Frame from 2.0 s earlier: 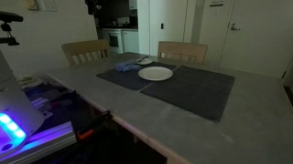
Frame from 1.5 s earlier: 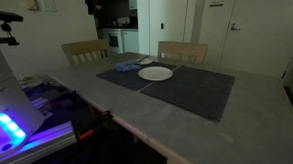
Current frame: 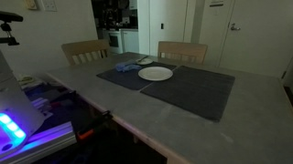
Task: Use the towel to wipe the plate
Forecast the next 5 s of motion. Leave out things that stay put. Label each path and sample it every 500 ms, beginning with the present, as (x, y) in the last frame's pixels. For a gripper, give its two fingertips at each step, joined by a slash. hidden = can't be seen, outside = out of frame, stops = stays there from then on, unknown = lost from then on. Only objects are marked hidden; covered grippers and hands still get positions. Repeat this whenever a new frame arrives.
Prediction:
blue towel: (128, 67) (128, 67) (128, 67) (128, 67) (128, 67) (128, 67) (127, 66) (126, 66) (127, 65) (131, 58) (137, 53)
gripper: (117, 31)/(108, 30) (123, 42)/(114, 41) (122, 44)/(114, 43) (123, 48)/(114, 47) (129, 57)/(120, 55) (131, 66)/(121, 63) (130, 69)/(123, 66) (128, 68)/(126, 67) (128, 67)/(127, 66) (131, 60)/(130, 60) (138, 54)/(137, 54)

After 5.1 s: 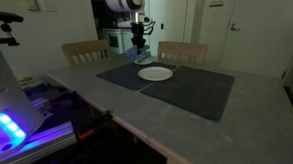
blue towel: (138, 52) (148, 55) (155, 59) (155, 65) (155, 71) (152, 70) (150, 70) (147, 69) (156, 70) (161, 70) (155, 71)
gripper: (139, 54)/(138, 54) (149, 56)/(149, 56) (156, 61)/(155, 61) (156, 68)/(155, 68) (156, 72)/(155, 72) (155, 76)/(154, 76) (150, 74)/(150, 74) (146, 72)/(146, 71) (156, 72)/(155, 71) (166, 71)/(166, 71) (155, 73)/(154, 73)

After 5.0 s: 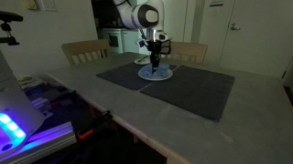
blue towel: (155, 71) (142, 69) (145, 72) (154, 71) (153, 70) (151, 70) (156, 71) (155, 69) (150, 66) (144, 64) (134, 64)
gripper: (155, 73)/(154, 73) (141, 72)/(141, 71) (144, 75)/(144, 75) (155, 75)/(154, 74) (154, 72)/(153, 72) (148, 72)/(148, 71) (156, 75)/(156, 74) (156, 70)/(156, 70) (151, 69)/(151, 69) (142, 61)/(141, 61) (127, 60)/(126, 59)

